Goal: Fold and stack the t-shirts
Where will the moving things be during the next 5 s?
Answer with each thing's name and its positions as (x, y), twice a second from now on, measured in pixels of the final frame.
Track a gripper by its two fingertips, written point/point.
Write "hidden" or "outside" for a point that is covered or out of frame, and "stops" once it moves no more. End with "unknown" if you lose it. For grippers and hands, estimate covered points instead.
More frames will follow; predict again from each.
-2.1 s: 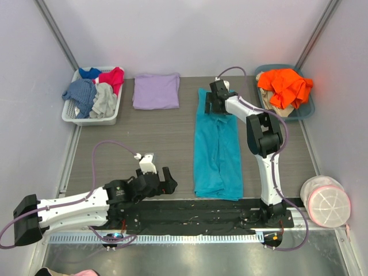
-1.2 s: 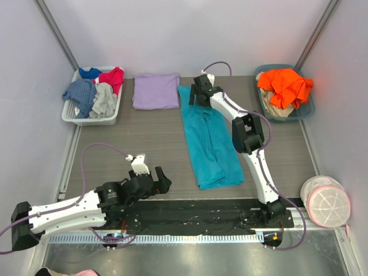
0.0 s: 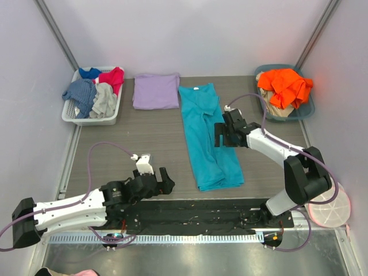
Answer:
teal t-shirt: (209, 139) (209, 139) (203, 140) (200, 141) stops
robot's left gripper: (156, 183)/(174, 182) (156, 183)/(174, 182) (156, 183)/(174, 182) (157, 184)/(174, 183) (168, 186)/(183, 186) (182, 185)/(187, 185) stops
robot's right gripper: (217, 144)/(234, 144) (211, 153)/(228, 152) (200, 158)/(217, 158) (204, 155)/(221, 157) (221, 169)/(238, 174) (224, 171)/(241, 176) (225, 174)/(241, 181) (221, 182)/(234, 189) (216, 182)/(228, 189) (216, 184)/(226, 190) (220, 191)/(221, 192)

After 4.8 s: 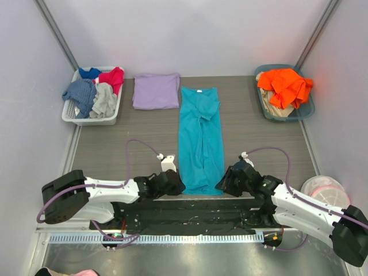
teal t-shirt: (201, 142) (203, 143) (203, 134) (203, 128) (203, 125) (204, 121) (204, 114) (204, 107) (204, 106) (201, 105) (201, 105)
robot's left gripper: (184, 186)/(185, 186) (184, 185)/(185, 185) (196, 163)/(196, 163) (182, 149)/(183, 149) (189, 138)/(189, 138) (186, 131)/(186, 131) (189, 121)/(189, 121) (189, 113)/(189, 113) (188, 113)/(189, 112) (172, 100)/(187, 95) (171, 131)/(186, 126)
robot's right gripper: (216, 188)/(222, 191) (222, 192)/(222, 192) (216, 167)/(216, 167) (220, 145)/(220, 145) (223, 136)/(223, 136) (222, 127)/(222, 127) (222, 119)/(222, 119) (220, 108)/(221, 108) (219, 103)/(221, 104) (229, 98)/(240, 104) (222, 120)/(234, 126)

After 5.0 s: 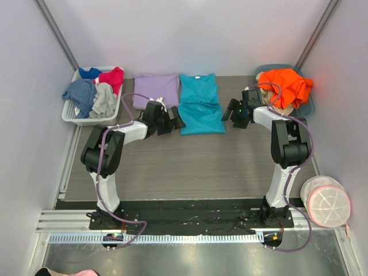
teal t-shirt: (201, 105) (201, 106) (201, 106) (201, 115) (195, 132) (196, 144) (197, 147) (197, 148) (197, 149) (198, 149) (191, 150)
robot's left gripper: (171, 131)/(186, 126) (181, 132)/(191, 129) (185, 135)/(190, 133) (182, 144)/(182, 144) (172, 154)/(172, 154) (161, 171)/(161, 171) (153, 183)/(169, 179) (160, 184)/(173, 180) (175, 184)/(183, 181) (181, 183)/(181, 183) (177, 184)/(177, 184)
robot's right gripper: (222, 120)/(234, 126) (221, 123)/(230, 128) (220, 130)/(223, 131) (222, 143)/(222, 143) (218, 159)/(218, 159) (215, 172)/(215, 172) (218, 173)/(218, 173) (219, 176)/(219, 176) stops

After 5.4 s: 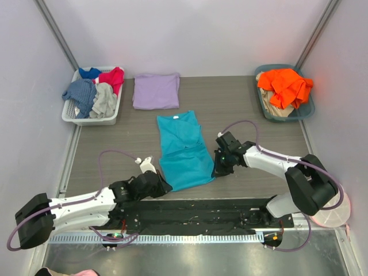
teal t-shirt: (183, 151) (175, 143) (171, 136) (170, 129) (169, 126) (170, 122) (170, 121) (169, 121) (168, 120) (167, 122) (164, 128)
robot's left gripper: (171, 187)/(171, 187) (167, 174)/(167, 174) (154, 159)/(155, 159) (154, 140)/(154, 140) (150, 132)/(150, 132) (149, 124)/(149, 124) (148, 114)/(148, 114) (138, 118)/(151, 109) (133, 113)/(146, 103) (133, 135)/(146, 124) (133, 142)/(146, 132)
robot's right gripper: (214, 175)/(214, 175) (204, 160)/(204, 160) (193, 141)/(193, 141) (185, 122)/(185, 122) (182, 111)/(182, 111) (179, 102)/(179, 102) (179, 100)/(179, 100) (174, 96)/(183, 99) (195, 106)/(204, 110) (190, 117)/(198, 121) (177, 138)/(186, 140)

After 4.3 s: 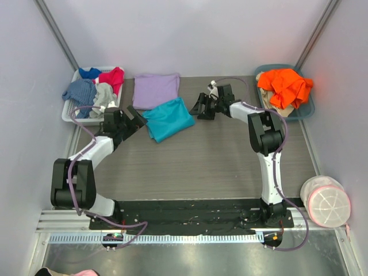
teal t-shirt: (168, 120) (165, 125) (163, 131) (161, 135) (160, 135) (160, 135) (160, 135) (165, 145) (172, 158) (177, 160) (177, 160)
robot's left gripper: (134, 131)/(147, 120) (133, 138)/(147, 128) (131, 145)/(144, 135) (131, 151)/(144, 140) (131, 152)/(145, 142) (131, 153)/(145, 143) (131, 154)/(145, 144) (131, 156)/(145, 146) (131, 158)/(145, 148) stops
robot's right gripper: (190, 114)/(198, 118) (188, 123)/(196, 126) (172, 170)/(182, 169) (192, 131)/(205, 131) (191, 122)/(203, 122) (180, 118)/(190, 118) (167, 133)/(176, 130) (178, 147)/(179, 147) (183, 168)/(183, 168) (187, 163)/(200, 168) (202, 154)/(218, 158)

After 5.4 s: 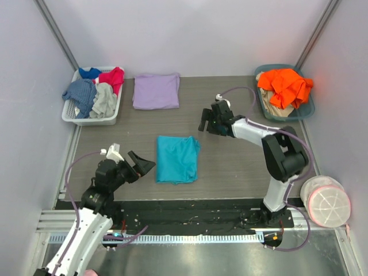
teal t-shirt: (177, 160) (177, 160) (177, 160) (177, 160) (177, 160) (183, 157) (184, 155) stops
robot's left gripper: (143, 170)/(154, 163) (145, 179)/(156, 170) (159, 165)/(174, 160) (170, 183)/(189, 182) (157, 184)/(176, 181) (162, 170)/(179, 165) (158, 157)/(176, 152) (157, 152)/(175, 147) (142, 148)/(160, 143) (145, 142)/(164, 137) (153, 141)/(171, 137)
robot's right gripper: (199, 129)/(214, 132) (186, 125)/(199, 126) (183, 125)/(196, 126) (180, 124)/(192, 125) (175, 132)/(186, 132) (181, 148)/(193, 149) (188, 164)/(201, 165) (199, 166)/(214, 167) (197, 153)/(213, 153) (184, 155)/(199, 153) (189, 165)/(203, 163)

